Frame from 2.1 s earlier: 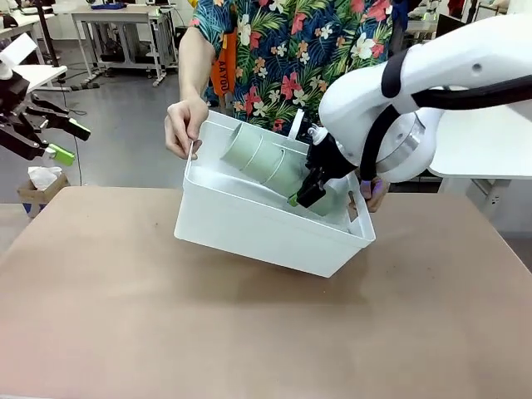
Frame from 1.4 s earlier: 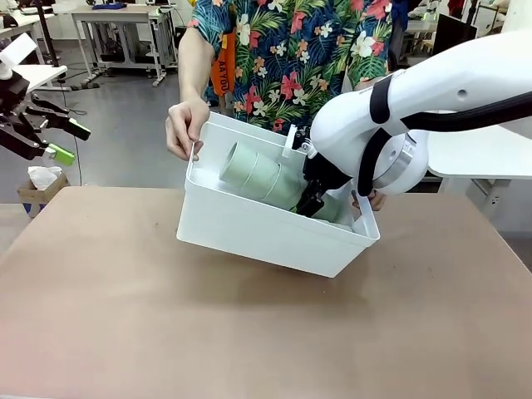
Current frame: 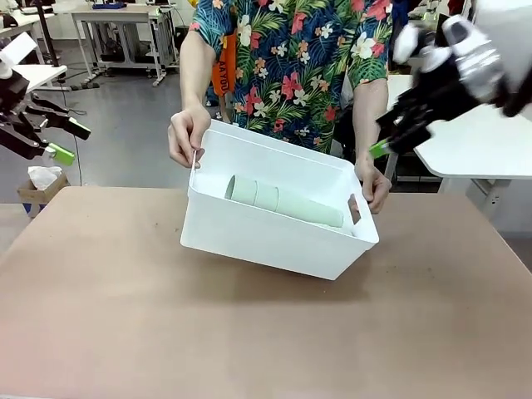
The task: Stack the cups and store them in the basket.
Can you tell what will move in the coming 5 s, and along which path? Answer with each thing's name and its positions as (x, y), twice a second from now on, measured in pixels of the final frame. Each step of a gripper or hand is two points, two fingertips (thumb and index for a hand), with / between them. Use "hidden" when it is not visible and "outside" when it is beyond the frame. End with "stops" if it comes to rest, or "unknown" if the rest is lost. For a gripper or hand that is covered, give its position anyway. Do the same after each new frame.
white plastic basket: (278, 202) (277, 192) (274, 182) (275, 176) (275, 164) (273, 131) (267, 110) (272, 104) (289, 100) (314, 98) (346, 92)
stack of pale green cups: (284, 204) (288, 195) (290, 182) (290, 175) (289, 161) hidden hidden (279, 98) (289, 95) (312, 93) (338, 91)
hand on the left: (196, 147)/(192, 163) (184, 145)/(180, 162) (176, 145)/(173, 159) (179, 137)/(176, 151) (184, 121)/(181, 136) (195, 91)/(191, 101) (203, 74)/(199, 83) (209, 70)/(207, 80) (226, 71)/(227, 82) (264, 75)/(267, 84) (323, 79)/(324, 85)
hand on the right: (367, 198)/(372, 209) (371, 175)/(375, 186) (370, 149)/(377, 162) (369, 145)/(376, 157) (367, 136)/(372, 148) (354, 103)/(359, 115) (339, 85)/(343, 96) (336, 82)/(341, 92) (344, 75)/(351, 81) (357, 66)/(365, 69) (373, 58)/(381, 61)
robot's right gripper: (375, 130)/(367, 155) (474, 114)/(477, 141) (488, 129)/(494, 156) stops

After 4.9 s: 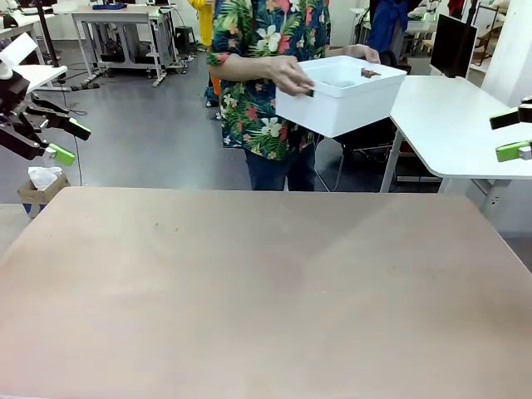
white plastic basket: (339, 95) (375, 82) (393, 71) (409, 64) (415, 66) (425, 70) (448, 78) (459, 96) (460, 99) stops
stack of pale green cups: (338, 91) hidden hidden hidden hidden hidden hidden hidden hidden (462, 98) (462, 98)
hand on the left: (310, 81)/(313, 86) (375, 73)/(369, 81) (407, 63)/(400, 72) (428, 56)/(422, 63) (440, 57)/(435, 65) (451, 61)/(446, 68) (477, 68)/(473, 76) (483, 94)/(479, 102) (447, 112)/(443, 121) (412, 131)/(407, 140) (368, 147)/(363, 154)
hand on the right: (370, 60)/(377, 63) (387, 49)/(395, 52) (394, 37)/(402, 40) (395, 34)/(403, 36) (392, 37)/(399, 40) (402, 41)/(409, 42) (425, 48)/(433, 49) (435, 64)/(442, 66) outside outside outside

